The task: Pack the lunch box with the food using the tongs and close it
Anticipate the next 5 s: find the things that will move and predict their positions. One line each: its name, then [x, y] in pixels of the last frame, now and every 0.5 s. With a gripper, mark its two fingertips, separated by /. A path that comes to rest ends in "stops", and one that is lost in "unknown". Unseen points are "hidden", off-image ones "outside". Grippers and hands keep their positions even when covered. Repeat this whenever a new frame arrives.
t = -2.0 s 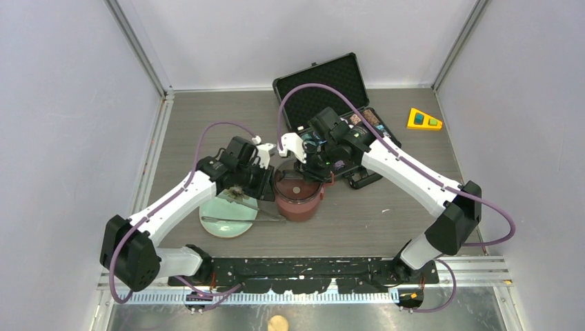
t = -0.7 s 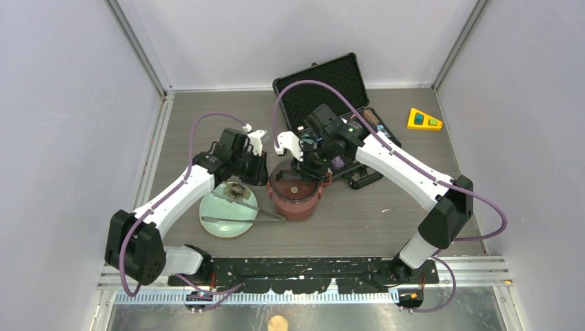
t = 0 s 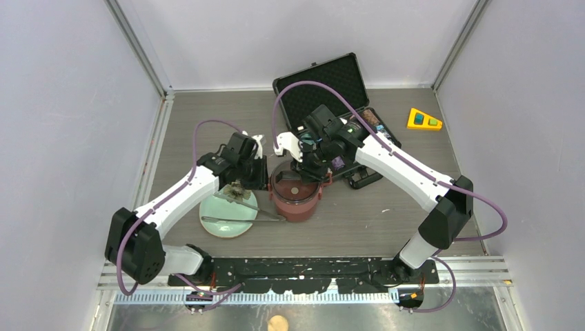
robot's left gripper: [270, 189]/[273, 189] [248, 162]/[265, 171] [260, 154]/[270, 176] [283, 154]/[288, 176] [298, 164]/[301, 182] [304, 175]/[305, 185] [307, 173]/[308, 183] stops
robot's right gripper: [302, 185]/[303, 178] [301, 185]/[301, 178] [300, 186]/[301, 172] [333, 174]/[341, 164] [332, 174]/[340, 168] [338, 174]/[343, 172] [333, 182]/[338, 177] [335, 188]/[339, 184] [331, 167]/[342, 160] [319, 174]/[328, 169] [332, 181]/[339, 178]

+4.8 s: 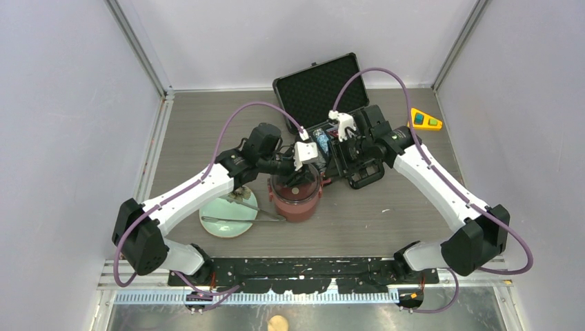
red round lunch box: [296, 190] [296, 190] [296, 190] [296, 190] [296, 191] [295, 191] [291, 193] [286, 194] stops
robot's left gripper: [310, 174]/[311, 182] [311, 174]/[312, 182] [312, 175]/[313, 183] [312, 175]/[314, 183] [313, 177]/[315, 184] [315, 177]/[316, 184] [309, 175]/[311, 185] [294, 173]/[297, 191] [287, 176]/[289, 184] [288, 168]/[290, 181] [274, 172]/[279, 201]
robot's right gripper: [327, 174]/[334, 171] [333, 187]/[338, 184] [328, 192]/[336, 188] [324, 193]/[335, 189] [321, 193]/[332, 191] [319, 194]/[329, 193] [317, 191]/[327, 190] [312, 189]/[322, 188] [308, 193]/[318, 191] [312, 190]/[322, 186] [320, 183]/[331, 179]

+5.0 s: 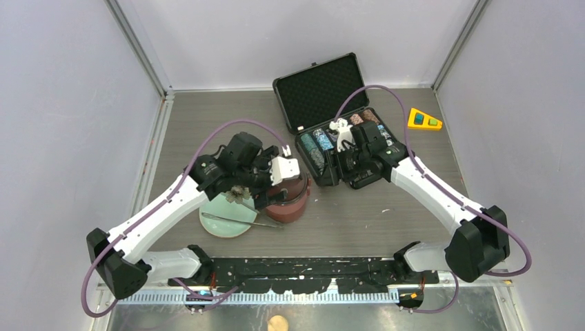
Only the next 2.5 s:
red round lunch box: [285, 193] [286, 192] [279, 170] [259, 149] [246, 138] [244, 138]
robot's left gripper: [274, 172]/[279, 202] [273, 175]/[278, 205] [264, 152]/[273, 180] [237, 126]/[247, 152] [212, 124]/[220, 149] [195, 123]/[212, 143]
robot's right gripper: [320, 183]/[331, 179] [326, 178]/[337, 174] [326, 179]/[337, 176] [328, 181]/[339, 177] [328, 183]/[339, 179] [332, 166]/[349, 159]

